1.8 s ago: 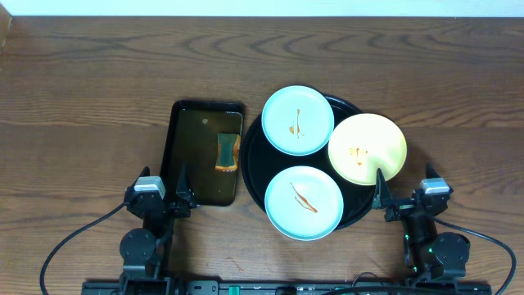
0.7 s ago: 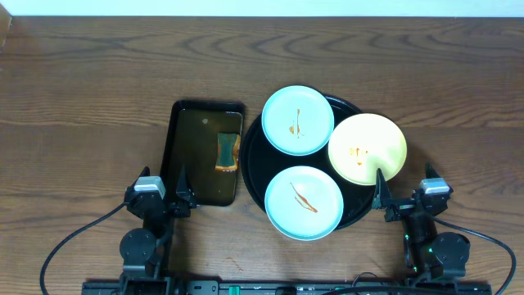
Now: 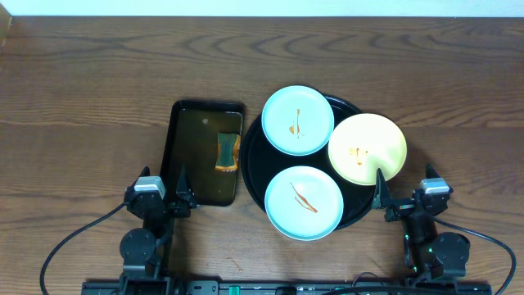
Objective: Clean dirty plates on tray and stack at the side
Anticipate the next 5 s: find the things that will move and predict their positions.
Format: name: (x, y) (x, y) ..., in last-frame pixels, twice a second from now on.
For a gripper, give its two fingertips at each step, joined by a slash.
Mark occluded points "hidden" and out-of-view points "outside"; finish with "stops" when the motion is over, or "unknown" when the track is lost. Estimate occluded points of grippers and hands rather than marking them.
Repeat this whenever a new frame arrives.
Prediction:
robot's left gripper: (147, 169)/(181, 167) (151, 179)/(185, 175) (148, 160)/(184, 157) (163, 158)/(203, 154) (187, 129)/(220, 132) (205, 145)/(230, 149) (207, 140)/(230, 142) (214, 148)/(237, 150) (225, 154)/(227, 154) (218, 154)/(220, 155) (212, 166)/(226, 167)
robot's right gripper: (379, 170)/(424, 165) (377, 173)/(419, 171) (363, 176)/(401, 174) (343, 176)/(371, 171) (333, 188)/(359, 186) (332, 186)/(358, 185) (332, 186)/(358, 185) (332, 186)/(359, 185) (332, 187)/(359, 186) (333, 192)/(359, 191) (336, 200)/(352, 201)

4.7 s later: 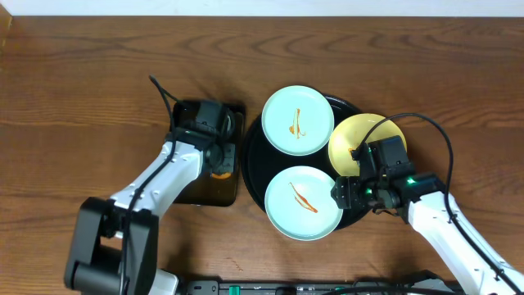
green and orange sponge: (223, 161) (223, 155) (223, 149) (223, 144) (226, 122) (227, 114) (223, 151) (223, 165) (270, 172) (316, 190) (321, 199)
robot's left gripper: (218, 162)/(220, 162) (213, 166)/(224, 167) (218, 161)/(219, 161) (215, 147)/(217, 148) (222, 115)/(224, 115) (224, 104)/(226, 104) (218, 155)/(219, 155) (217, 166)/(218, 166) (259, 157)/(260, 157) (323, 195)/(325, 195) (317, 199)/(319, 199)
robot's right gripper: (333, 193)/(359, 193) (338, 204)/(346, 204) (338, 195)/(338, 195) stops

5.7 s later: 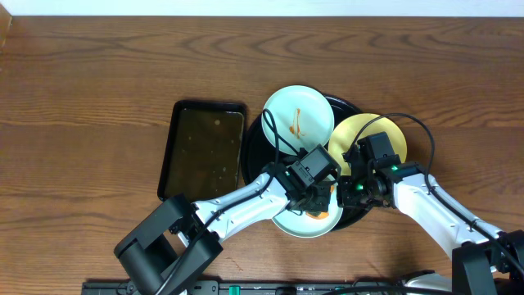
green and orange sponge: (320, 201) (315, 197) (280, 176) (261, 167) (241, 159) (222, 150) stops
light blue plate: (305, 201) (305, 201) (300, 199) (304, 195) (307, 191) (310, 188) (334, 173) (334, 186) (336, 186) (332, 180) (323, 164)
robot's left gripper: (318, 201)/(319, 201) (312, 197)/(314, 197) (277, 176)/(278, 176) (252, 154)/(254, 154) (212, 146)/(214, 146) stops
robot's right gripper: (339, 197)/(339, 197) (339, 198)/(339, 198) (337, 198)/(337, 198) (338, 198)/(338, 198) (337, 201)/(338, 201) (347, 171)/(347, 171) (369, 157)/(369, 157) (353, 165)/(366, 162) (365, 184)/(382, 186) (367, 190)/(367, 190) (362, 163)/(362, 163)

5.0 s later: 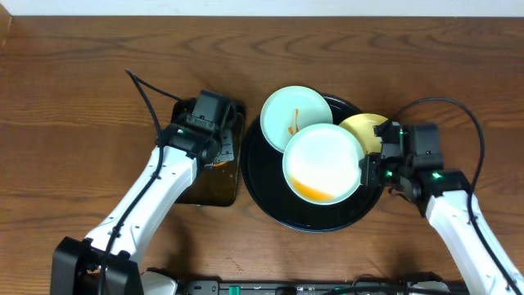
green and orange sponge: (222, 150) (222, 150) (222, 150) (222, 150) (222, 150) (222, 150) (222, 150) (222, 150) (225, 149) (242, 147) (284, 162)
light blue plate: (323, 164) (325, 163) (340, 158) (348, 153) (385, 155) (431, 159) (444, 159) stops
yellow plate: (367, 149) (367, 149) (367, 149) (367, 149) (365, 150) (363, 151) (363, 151) (360, 154) (353, 160) (335, 172) (319, 184)
robot's left gripper: (212, 147)/(213, 147) (212, 147)/(214, 147) (212, 147)/(214, 147) (212, 147)/(214, 147) (212, 147)/(214, 147) (212, 147)/(214, 147) (212, 147)/(214, 147) (212, 147)/(214, 147) (212, 147)/(214, 147) (226, 146)/(228, 145) (282, 160)/(284, 160)
robot's right gripper: (362, 163)/(362, 163) (357, 150)/(357, 150) (365, 139)/(365, 139) (373, 133)/(373, 133) (430, 130)/(430, 130) (487, 150)/(487, 150) (408, 147)/(422, 151) (393, 158)/(405, 161) (393, 162)/(393, 162) (373, 170)/(373, 170) (353, 186)/(353, 186)

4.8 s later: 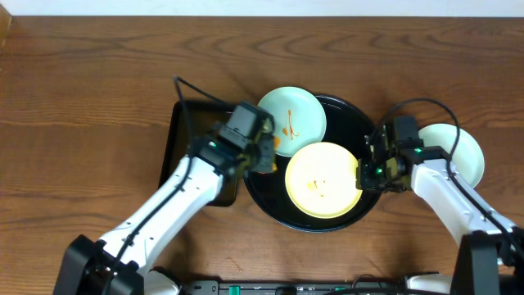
green and orange sponge: (267, 154) (302, 175) (311, 186) (303, 181) (294, 176) (281, 169) (266, 158) (290, 172) (294, 178) (289, 178) (287, 172)
yellow plate: (324, 179) (315, 188) (313, 190) (313, 188) stops
robot's left gripper: (261, 153)/(263, 153) (298, 173)/(300, 174) (318, 199)/(319, 200) (315, 200)/(317, 201) (291, 175)/(296, 176) (278, 164)/(279, 164) (249, 153)/(251, 153) (288, 171)/(289, 172) (290, 179)/(291, 179) (279, 173)/(280, 174) (262, 157)/(264, 158)
robot's right gripper: (359, 180)/(359, 180) (349, 189)/(349, 189) (349, 189)/(349, 189) (350, 189)/(350, 189) (349, 189)/(349, 189) (349, 189)/(349, 189) (347, 189)/(352, 189) (346, 186)/(352, 187) (347, 187)/(347, 187) stops

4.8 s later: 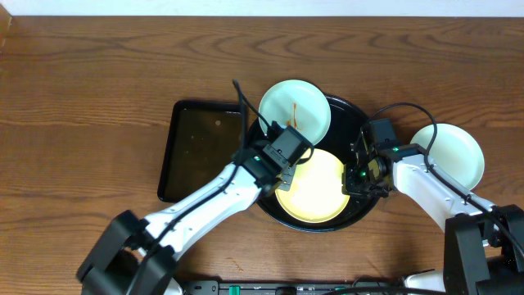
green and orange sponge: (283, 173) (294, 171) (294, 175) (290, 174) (266, 162) (243, 155) (228, 152) stops
yellow plate: (313, 185) (313, 185) (313, 185) (314, 185) (314, 185) (308, 185) (300, 184) (299, 170) (330, 148) (349, 147) (360, 139)
robot's left gripper: (271, 165)/(272, 165) (284, 163)/(286, 164) (296, 178)/(297, 179) (281, 168)/(282, 168) (257, 153)/(259, 153) (221, 147)/(222, 147) stops
robot's right gripper: (348, 189)/(348, 189) (348, 189)/(348, 189) (348, 189)/(348, 189) (348, 190)/(348, 190) (349, 190)/(349, 190) (346, 188)/(347, 188) (333, 185)/(333, 185) (335, 167)/(335, 167) (371, 146)/(371, 146) (396, 139)/(396, 139) (393, 134)/(393, 134)

